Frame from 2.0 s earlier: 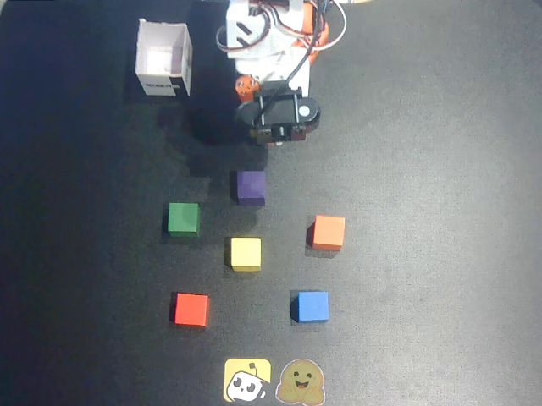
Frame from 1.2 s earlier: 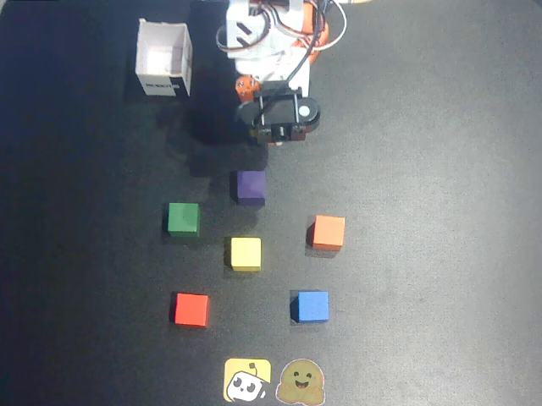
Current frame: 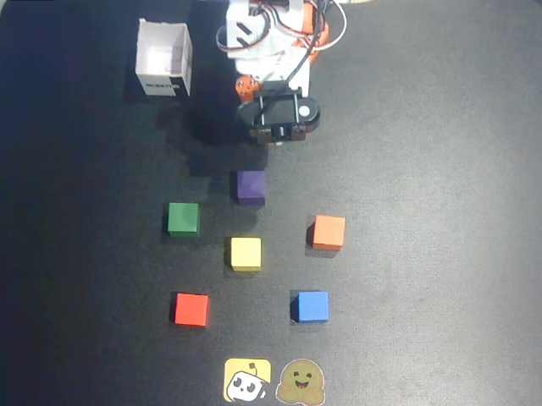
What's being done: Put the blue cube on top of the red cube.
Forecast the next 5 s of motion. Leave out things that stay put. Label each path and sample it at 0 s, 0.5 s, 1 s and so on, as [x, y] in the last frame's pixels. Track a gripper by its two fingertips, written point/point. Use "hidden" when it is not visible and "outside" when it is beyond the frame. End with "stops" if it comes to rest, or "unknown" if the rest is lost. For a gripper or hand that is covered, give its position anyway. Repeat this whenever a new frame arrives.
gripper: [274, 141]/[273, 141] [274, 141]/[273, 141] [272, 141]/[271, 141] [272, 141]/[269, 141] [282, 165]/[277, 165] [300, 238]/[282, 238] [324, 266]/[293, 265] [329, 291]/[299, 290] [334, 301]/[304, 300] [334, 308]/[308, 307] [334, 309]/[316, 309]

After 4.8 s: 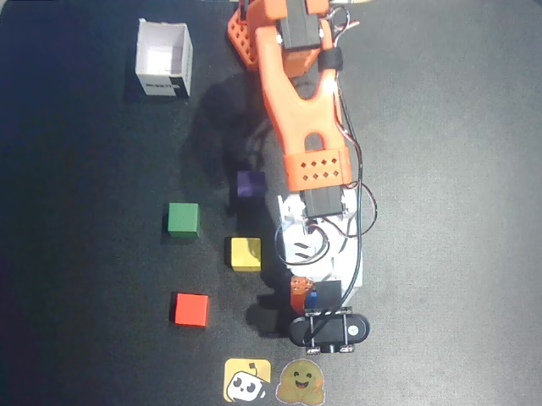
blue cube: [318, 306] [310, 299] [239, 275] [190, 269] [182, 277] [189, 288] [191, 294] [191, 297] stops
gripper: [334, 309]/[316, 309] [325, 299]/[307, 298] [259, 281]/[240, 275] [191, 271]/[174, 262] [195, 286]/[176, 278] [206, 299]/[186, 295] [206, 304]/[186, 301] [207, 302]/[188, 300] [206, 304]/[187, 300] [203, 304]/[179, 299] [201, 304]/[174, 296]

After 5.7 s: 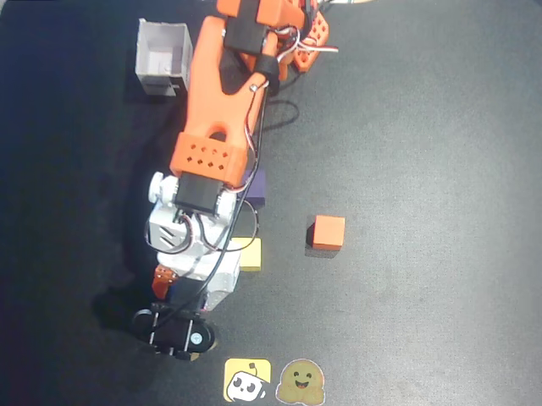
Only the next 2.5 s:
gripper: [206, 307]/[178, 298] [200, 305]/[169, 296] [224, 241]/[223, 241] [249, 184]/[248, 184] [274, 168]/[273, 168] [277, 146]/[276, 146]

